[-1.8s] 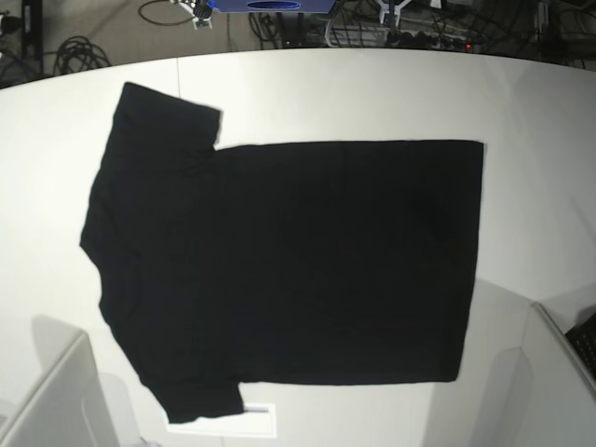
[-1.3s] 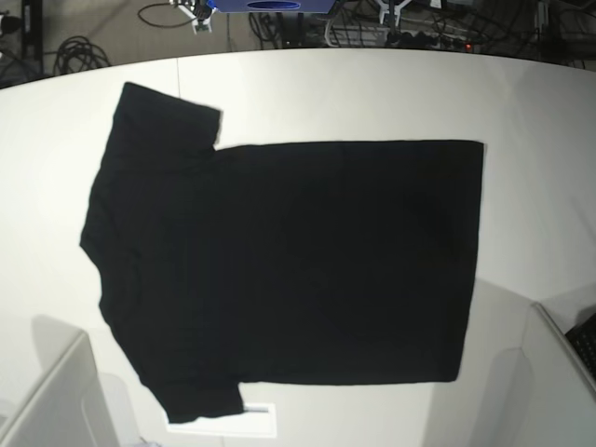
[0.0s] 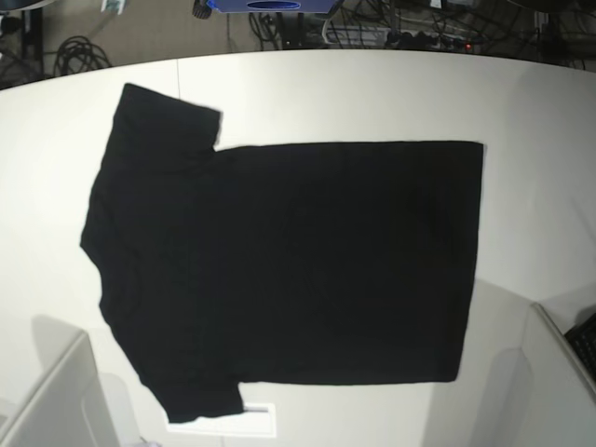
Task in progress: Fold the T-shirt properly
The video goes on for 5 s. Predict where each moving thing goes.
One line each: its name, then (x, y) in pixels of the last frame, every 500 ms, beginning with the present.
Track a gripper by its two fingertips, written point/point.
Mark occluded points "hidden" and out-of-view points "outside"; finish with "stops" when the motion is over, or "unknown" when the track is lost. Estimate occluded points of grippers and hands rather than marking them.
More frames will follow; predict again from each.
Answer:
black T-shirt: (277, 259) (277, 259) (277, 259) (277, 259) (277, 259) (277, 259) (277, 259) (277, 259) (279, 254) (283, 232) (284, 248)
robot's left gripper: outside (536, 40)/(536, 40) (574, 106)/(559, 112) (577, 118)/(541, 129) (573, 109)/(537, 119) (539, 128)/(502, 138) (505, 144)/(472, 158) (472, 162)/(460, 167) (468, 154)/(467, 154) (481, 126)/(480, 126) (497, 172)/(496, 172)
robot's right gripper: outside (86, 78)/(86, 78) (105, 146)/(95, 134) (93, 143)/(89, 126) (106, 153)/(99, 136) (120, 153)/(111, 138) (120, 145)/(116, 137) (120, 145)/(116, 137) (116, 138)/(115, 137) (110, 120)/(109, 119) (109, 184)/(108, 184)

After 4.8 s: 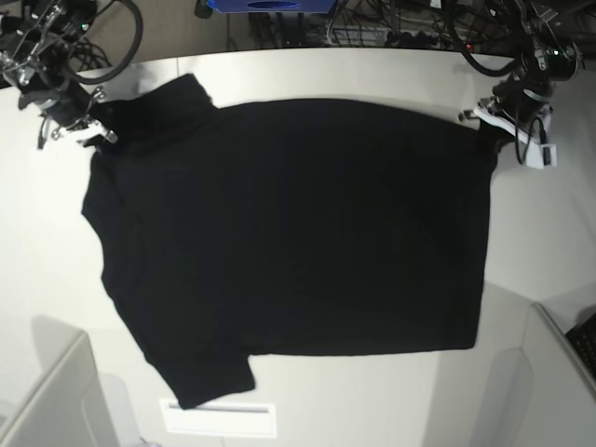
black T-shirt: (283, 233) (286, 270) (286, 274) stops
robot's left gripper: (484, 156)/(483, 156) (502, 200)/(501, 201) (491, 228)/(491, 228) (471, 260)/(470, 260) (471, 262)/(470, 262) (470, 266)/(469, 267) (474, 270)/(473, 270) (492, 271)/(467, 297) (499, 186)/(478, 222) (479, 212)/(467, 240) (462, 220)/(462, 221)
robot's right gripper: (111, 157)/(110, 157) (102, 223)/(101, 222) (102, 251)/(101, 250) (119, 271)/(119, 270) (117, 260)/(116, 259) (125, 278)/(124, 277) (128, 283)/(128, 282) (96, 287)/(89, 270) (100, 208)/(94, 184) (102, 202)/(101, 178) (99, 207)/(99, 196)

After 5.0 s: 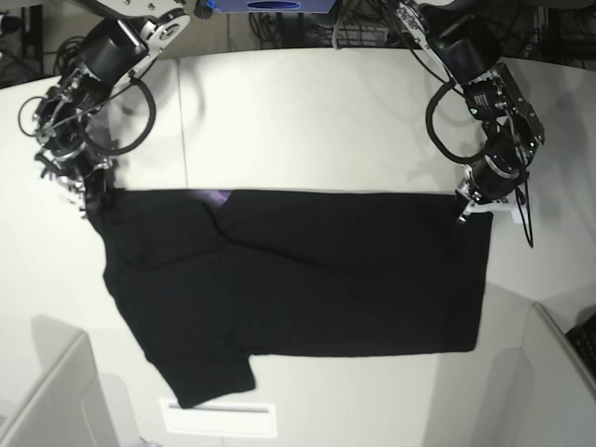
black T-shirt: (285, 277) (298, 220) (305, 170) (308, 160) (309, 157) stops
robot's left gripper: (462, 220)/(462, 221) (485, 159)/(484, 159) (486, 105)/(485, 106) (502, 95)/(501, 95) (502, 95)/(501, 95) (547, 77)/(516, 103) (581, 116)/(549, 142) (564, 143)/(542, 158) (570, 144)/(548, 159) (571, 145)/(548, 160) (579, 186)/(556, 201)
robot's right gripper: (99, 207)/(99, 196) (89, 159)/(89, 158) (97, 100)/(96, 99) (99, 95)/(99, 94) (100, 94)/(100, 93) (96, 99)/(92, 79) (107, 225)/(94, 208) (162, 313)/(135, 293) (199, 301)/(169, 295) (199, 293)/(181, 290) (192, 290)/(191, 290)

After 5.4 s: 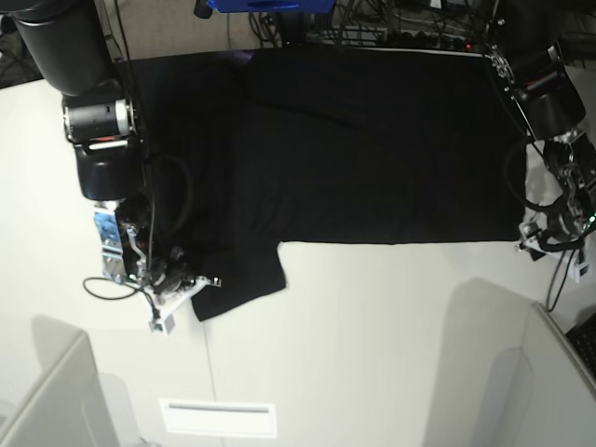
black T-shirt: (309, 155) (309, 155) (309, 155) (309, 155) (308, 155) (304, 155) (307, 145) (311, 133) (315, 123) (315, 119) (315, 116)
robot's left gripper: (550, 235)/(527, 248) (537, 231)/(514, 244) (520, 240)/(496, 250) (508, 241)/(507, 242) (507, 243)/(506, 243) (511, 235)/(509, 236) (525, 211)/(523, 211) (523, 192)/(521, 191) (519, 164)/(517, 164) (516, 148)/(514, 147) (529, 141)/(527, 140)
robot's right gripper: (193, 289)/(192, 289) (195, 290)/(194, 290) (194, 290)/(194, 290) (194, 290)/(194, 290) (184, 302)/(183, 302) (174, 291)/(173, 291) (152, 226)/(151, 226) (141, 193)/(139, 193) (147, 152)/(146, 151) (130, 133)/(129, 133) (145, 119)/(145, 119)

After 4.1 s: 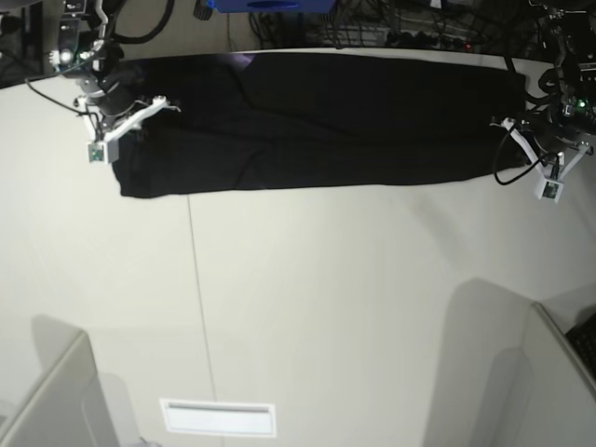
black T-shirt: (315, 122) (315, 119) (315, 115) (315, 111) (315, 110) (315, 111) (315, 115) (305, 149) (298, 171) (299, 171) (304, 170)
robot's left gripper: (519, 162)/(517, 162) (516, 142)/(514, 142) (530, 135)/(528, 134) (516, 124)/(515, 123) (527, 128)/(510, 122) (561, 129)/(531, 124) (526, 117)/(526, 117) (501, 161)/(501, 161) (538, 186)/(538, 186) (550, 160)/(520, 180) (515, 169)/(484, 186)
robot's right gripper: (147, 146)/(146, 146) (134, 129)/(134, 129) (147, 116)/(146, 116) (142, 105)/(142, 104) (153, 104)/(140, 100) (142, 128)/(127, 123) (176, 128)/(176, 128) (163, 175)/(162, 175) (153, 212)/(152, 212) (154, 191)/(154, 191) (157, 188)/(157, 188)

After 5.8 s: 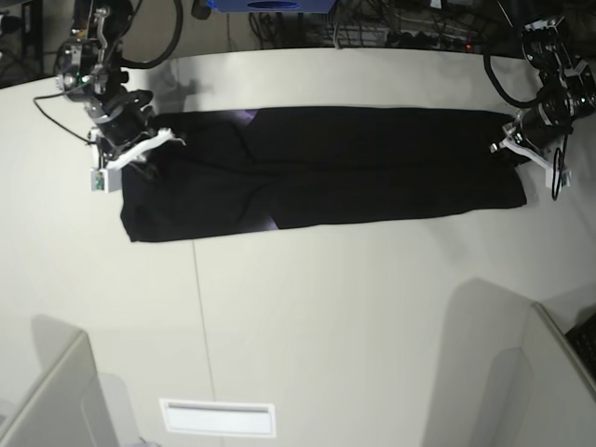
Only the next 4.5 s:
black T-shirt: (312, 169) (301, 170) (271, 170) (264, 171) (256, 172) (251, 172) stops
robot's left gripper: (501, 171)/(499, 172) (465, 172)/(461, 171) (370, 190)/(366, 189) (320, 186)/(317, 186) (298, 192)/(294, 191) (286, 188)/(282, 187) (285, 187)/(281, 186) (280, 178)/(245, 168) (299, 195)/(263, 184) (449, 177)/(449, 177)
robot's right gripper: (158, 185)/(157, 185) (166, 190)/(166, 190) (165, 192)/(165, 192) (165, 192)/(165, 192) (165, 192)/(165, 191) (165, 191)/(165, 191) (165, 191)/(165, 191) (165, 192)/(165, 192) (165, 195)/(165, 195) (117, 222)/(94, 205)

